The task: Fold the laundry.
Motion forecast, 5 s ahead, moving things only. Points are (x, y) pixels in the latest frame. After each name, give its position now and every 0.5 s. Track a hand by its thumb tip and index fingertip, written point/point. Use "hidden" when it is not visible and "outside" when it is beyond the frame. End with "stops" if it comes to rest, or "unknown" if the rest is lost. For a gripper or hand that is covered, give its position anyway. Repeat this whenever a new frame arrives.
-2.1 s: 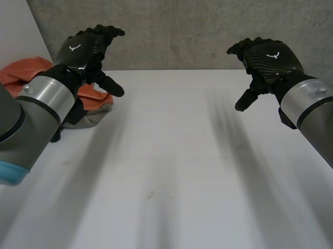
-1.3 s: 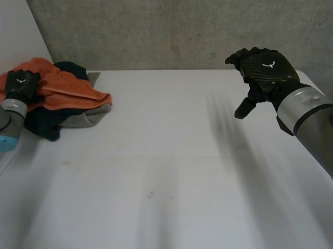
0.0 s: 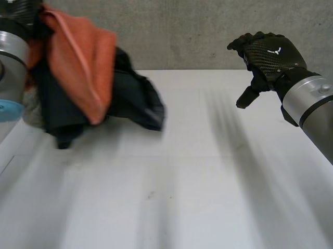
orange towel: (74, 63) (48, 114) (48, 114) (134, 104) (183, 152) (188, 165) (204, 162) (216, 161) stops
dark shorts: (94, 96) (72, 123) (72, 123) (66, 124) (68, 124) (69, 123) (70, 123) (66, 120) (59, 113) (52, 106) (56, 116)
left robot hand: (51, 33)/(43, 13) (48, 96)/(51, 56) (56, 104)/(59, 78) (136, 87)/(144, 62) (153, 111)/(166, 62) (102, 120)/(113, 72) (89, 129)/(98, 84) (79, 119)/(83, 73) (58, 96)/(54, 47) (36, 73)/(26, 22) (61, 97)/(56, 59)
right robot hand: (239, 106)/(228, 48) (239, 110)/(228, 53) (237, 114)/(226, 58) (242, 103)/(232, 42) (246, 105)/(234, 46) (231, 160)/(212, 122) (255, 163)/(240, 137) (278, 151)/(264, 123) (277, 156)/(262, 122) (276, 162)/(261, 120) (276, 163)/(260, 122)

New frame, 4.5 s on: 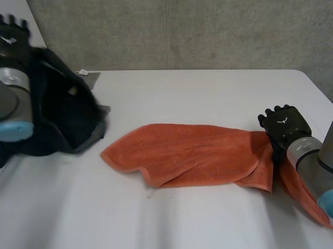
orange towel: (216, 161) (216, 161) (216, 161) (216, 161) (216, 161) (215, 159) (211, 153) (209, 150) (206, 148) (198, 148) (191, 148)
dark shorts: (52, 106) (56, 116) (59, 125) (53, 123) (56, 126) stops
left robot hand: (36, 73)/(26, 22) (61, 97)/(56, 59) (85, 122)/(87, 96) (68, 119)/(71, 90) (122, 155)/(142, 117) (137, 163)/(155, 137) (121, 111)/(128, 96) (114, 98)/(119, 84) (110, 97)/(113, 83) (106, 110)/(108, 98) (101, 123)/(102, 112)
right robot hand: (276, 162)/(261, 120) (276, 163)/(260, 122) (276, 165)/(260, 123) (277, 165)/(260, 123) (280, 169)/(263, 123) (288, 184)/(269, 139) (285, 196)/(261, 149) (292, 184)/(273, 140) (297, 168)/(284, 130) (282, 165)/(270, 137) (268, 162)/(257, 143)

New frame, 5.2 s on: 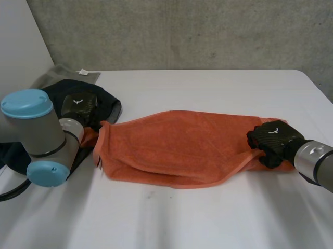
orange towel: (188, 148) (188, 148) (187, 147) (189, 148) (191, 149) (196, 102) (198, 89) (199, 138) (202, 138) stops
left robot hand: (99, 128)/(100, 118) (103, 146)/(108, 130) (107, 164)/(116, 141) (105, 169)/(116, 144) (99, 163)/(112, 141) (98, 107)/(106, 87) (101, 93)/(105, 75) (105, 141)/(111, 121) (104, 138)/(108, 122) (101, 140)/(105, 124) (98, 142)/(102, 126)
right robot hand: (262, 160)/(252, 146) (262, 159)/(253, 145) (263, 158)/(255, 144) (269, 160)/(259, 146) (279, 164)/(265, 150) (285, 111)/(273, 93) (279, 104)/(267, 84) (267, 170)/(255, 134) (284, 180)/(273, 145) (296, 168)/(288, 148) (287, 174)/(276, 148)

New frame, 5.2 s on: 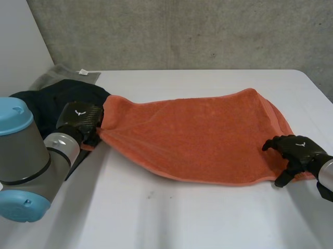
orange towel: (204, 137) (202, 133) (202, 131) (200, 163) (203, 163) (199, 152) (199, 152) (199, 152) (197, 152) (206, 154) (222, 157)
left robot hand: (97, 141)/(100, 126) (93, 139)/(96, 125) (90, 143)/(94, 129) (80, 205)/(88, 188) (87, 167)/(97, 148) (95, 149)/(100, 132) (100, 163)/(112, 117) (98, 153)/(106, 124) (93, 144)/(97, 109) (87, 139)/(90, 91) (86, 137)/(90, 88)
right robot hand: (278, 185)/(264, 149) (281, 175)/(273, 148) (290, 167)/(285, 153) (332, 193)/(327, 182) (320, 154)/(308, 143) (282, 122)/(271, 106) (298, 150)/(283, 115) (306, 167)/(291, 136) (313, 162)/(303, 141) (319, 155)/(314, 142) outside

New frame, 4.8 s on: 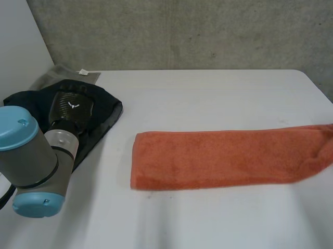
orange towel: (239, 157) (196, 157) (196, 159) (188, 162) (180, 162) (174, 163) (170, 164) (168, 162) (165, 160) (263, 109) (310, 107)
left robot hand: (84, 139)/(91, 91) (87, 135)/(89, 83) (152, 144)/(166, 92) (135, 146)/(148, 94) (149, 150)/(161, 97) (154, 169)/(164, 118) (146, 186)/(156, 138) (155, 168)/(174, 117) (163, 150)/(191, 96) (169, 145)/(197, 88) (182, 146)/(211, 87)
right robot hand: outside (151, 167)/(133, 154) (234, 160)/(216, 116) (226, 156)/(209, 127) (216, 153)/(204, 115) (203, 163)/(193, 119) (192, 179)/(181, 142) (191, 174)/(183, 143) (189, 169)/(185, 144) (278, 103)/(284, 86) (332, 110)/(332, 96)

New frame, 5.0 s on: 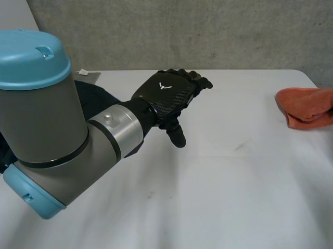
dark shorts: (56, 126) (56, 126) (56, 126) (56, 126) (65, 125) (138, 132) (166, 135) (174, 127) (188, 116) (193, 118) (193, 122)
left robot hand: (182, 146)/(211, 87) (179, 149)/(209, 90) (118, 126)/(135, 79) (69, 137)/(77, 108) (107, 112)/(112, 96) (145, 104)/(163, 68) (133, 127)/(150, 92) (106, 135)/(114, 113) (114, 116)/(124, 94) (136, 134)/(151, 101) (144, 120)/(154, 95)
right robot hand: (332, 110)/(332, 96) outside outside (224, 186)/(201, 140) (242, 188)/(222, 144) (255, 171)/(240, 127) (247, 154)/(233, 121) (240, 111)/(228, 97) (246, 61)/(237, 57) (238, 56)/(229, 57) (238, 64)/(229, 67)

